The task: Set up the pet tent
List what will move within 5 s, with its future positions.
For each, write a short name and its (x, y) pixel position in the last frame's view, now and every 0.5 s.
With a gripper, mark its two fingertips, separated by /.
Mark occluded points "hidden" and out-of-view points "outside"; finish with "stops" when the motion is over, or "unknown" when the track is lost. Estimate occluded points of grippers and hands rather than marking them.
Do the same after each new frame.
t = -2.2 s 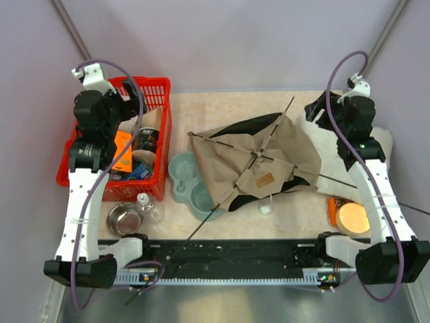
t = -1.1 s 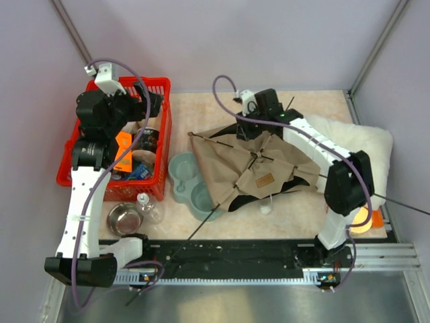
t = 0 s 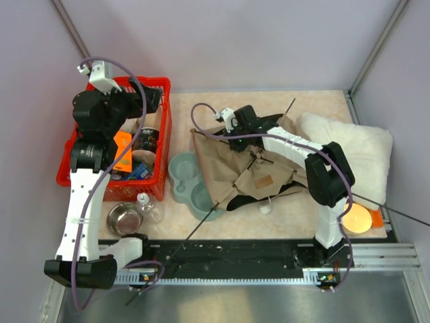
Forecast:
tan fabric pet tent with black poles: (255, 161) (253, 143) (252, 126) (260, 116) (269, 109) (264, 109) (262, 122) (259, 130) stops
robot's left gripper: (138, 94)/(160, 90) (139, 95)/(160, 90) (140, 93)/(161, 90) (111, 103)/(137, 96) (90, 110)/(120, 107) (116, 95)/(141, 93) (121, 93)/(145, 91) (139, 94)/(160, 91) (156, 92)/(173, 91) stops
robot's right gripper: (231, 148)/(231, 148) (235, 120)/(235, 120) (240, 104)/(240, 104) (258, 87)/(258, 87) (262, 82)/(262, 82) (261, 80)/(261, 80) (255, 94)/(268, 94) (270, 121)/(288, 121) (282, 178)/(303, 180) (288, 190)/(301, 190) (291, 184)/(291, 184)

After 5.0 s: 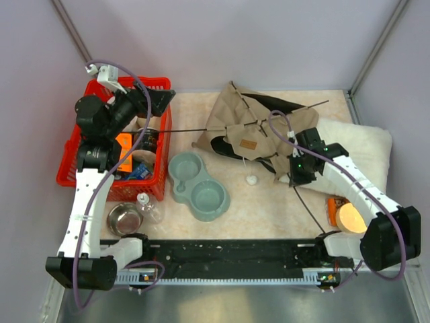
tan fabric pet tent with black poles: (258, 129) (236, 127) (225, 121) (226, 125) (227, 127) (227, 128) (226, 128) (225, 130) (228, 132) (234, 131) (234, 134)
robot's left gripper: (155, 90)/(172, 90) (155, 91)/(172, 90) (161, 98)/(177, 96) (178, 104)/(192, 101) (174, 105)/(190, 103) (170, 104)/(187, 103) (167, 101)/(185, 100) (165, 103)/(184, 102) (160, 103)/(180, 103) (161, 107)/(180, 106) (162, 109)/(181, 108)
robot's right gripper: (291, 185)/(291, 185) (272, 160)/(272, 160) (263, 137)/(263, 137) (259, 159)/(259, 159) (260, 141)/(275, 143) (240, 133)/(249, 131) (232, 138)/(234, 137) (230, 145)/(230, 145) (238, 140)/(238, 140) (246, 135)/(246, 135) (237, 138)/(255, 140)

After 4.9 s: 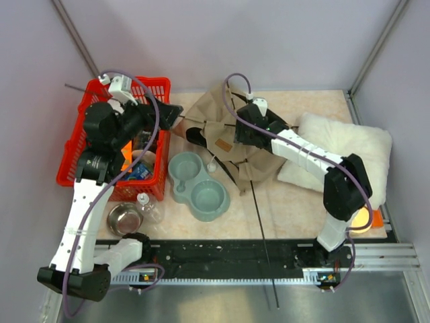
tan fabric pet tent with black poles: (234, 135) (237, 134) (238, 133) (237, 125) (231, 117) (226, 109) (228, 107) (231, 104) (234, 98) (234, 94) (234, 94)
robot's left gripper: (162, 107)/(181, 107) (172, 124)/(188, 124) (203, 167)/(219, 166) (192, 161)/(211, 158) (199, 156)/(216, 155) (216, 149)/(226, 150) (228, 148)/(228, 148) (234, 142)/(234, 142) (239, 127)/(239, 127) (239, 122)/(239, 122) (238, 118)/(240, 118)
robot's right gripper: (238, 137)/(251, 139) (246, 172)/(264, 171) (253, 229)/(255, 228) (241, 208)/(241, 208) (233, 188)/(233, 188) (223, 174)/(223, 174) (218, 170)/(218, 170) (217, 171)/(225, 168) (231, 198)/(237, 195) (229, 208)/(235, 204) (229, 204)/(229, 204)

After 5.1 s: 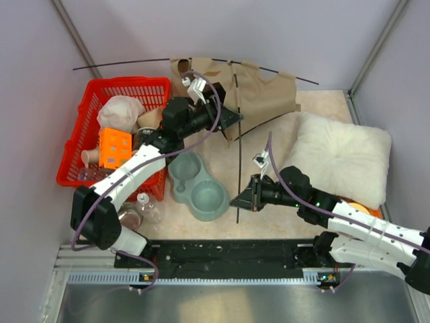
tan fabric pet tent with black poles: (234, 94) (235, 89) (234, 85) stops
robot's left gripper: (233, 117)/(242, 116) (214, 117)/(225, 120) (213, 141)/(224, 148) (222, 127)/(232, 136) (223, 114)/(232, 122) (222, 123)/(233, 133) (220, 123)/(231, 132) (220, 119)/(230, 126) (222, 118)/(229, 123) (226, 118)/(230, 121) (231, 122)/(231, 122)
robot's right gripper: (230, 202)/(230, 202) (230, 193)/(230, 193) (226, 186)/(226, 186) (222, 182)/(222, 182) (218, 178)/(218, 178) (219, 177)/(219, 177) (220, 177)/(220, 177) stops

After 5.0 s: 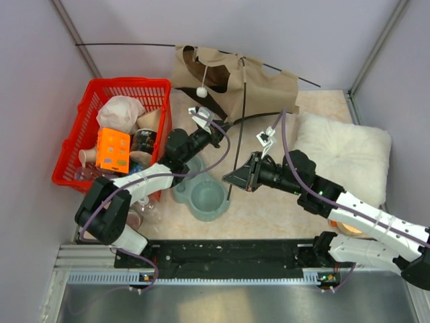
tan fabric pet tent with black poles: (233, 83) (233, 84) (232, 80) (232, 77) (232, 74) stops
robot's left gripper: (232, 123)/(232, 123) (231, 128)/(231, 128) (228, 130)/(228, 130) (222, 133)/(222, 133) (218, 140)/(218, 140) (214, 141)/(214, 141) stops
robot's right gripper: (224, 176)/(224, 176) (230, 161)/(230, 161) (214, 143)/(214, 143) (210, 127)/(210, 127) (212, 113)/(212, 113) (209, 106)/(209, 106) (208, 103)/(208, 103) stops

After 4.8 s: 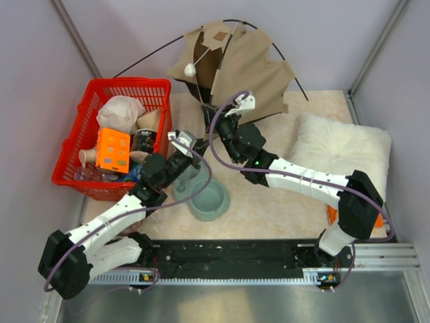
tan fabric pet tent with black poles: (231, 73) (233, 72) (234, 73) (234, 73) (234, 72) (234, 72) (233, 69) (234, 78) (245, 107) (253, 115) (254, 123)
robot's left gripper: (211, 141)/(211, 141) (213, 141)/(213, 141) (217, 140)/(217, 140) (217, 140)/(217, 140) (218, 141)/(218, 141) (218, 140)/(218, 140) (218, 138)/(221, 140) (196, 130)/(209, 137) (194, 119)/(217, 125) (200, 110)/(223, 118) (234, 110)/(251, 114)
robot's right gripper: (205, 102)/(205, 102) (207, 102)/(208, 102) (211, 102)/(211, 102) (211, 102)/(212, 102) (209, 103)/(209, 103) (210, 104)/(210, 104) (212, 107)/(212, 107) (216, 124)/(216, 124) (224, 165)/(231, 162) (245, 170)/(266, 166) (290, 146)/(300, 149)

